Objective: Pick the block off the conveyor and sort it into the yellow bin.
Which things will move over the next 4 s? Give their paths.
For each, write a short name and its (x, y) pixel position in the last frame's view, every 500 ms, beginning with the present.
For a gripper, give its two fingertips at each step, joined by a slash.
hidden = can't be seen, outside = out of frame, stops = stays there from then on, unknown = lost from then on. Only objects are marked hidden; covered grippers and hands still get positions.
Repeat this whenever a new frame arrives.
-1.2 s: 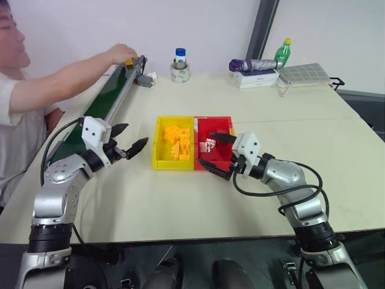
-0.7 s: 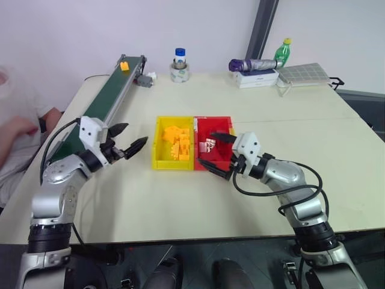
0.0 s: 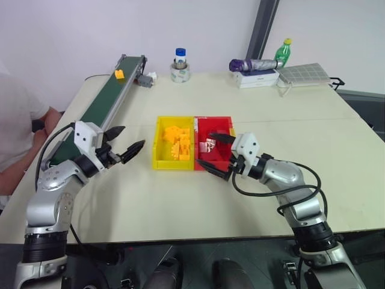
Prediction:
yellow toy block: (119, 74) (114, 81) (109, 89) (104, 97) (98, 106) (90, 117) (86, 126) (108, 133) (164, 139)
left gripper: (125, 126)/(145, 140) (104, 131)/(127, 141) (79, 137)/(105, 143) (54, 143)/(84, 145) (55, 141)/(84, 143) (64, 134)/(90, 139) (73, 131)/(93, 134) (102, 128)/(118, 131) (163, 122)/(179, 128)

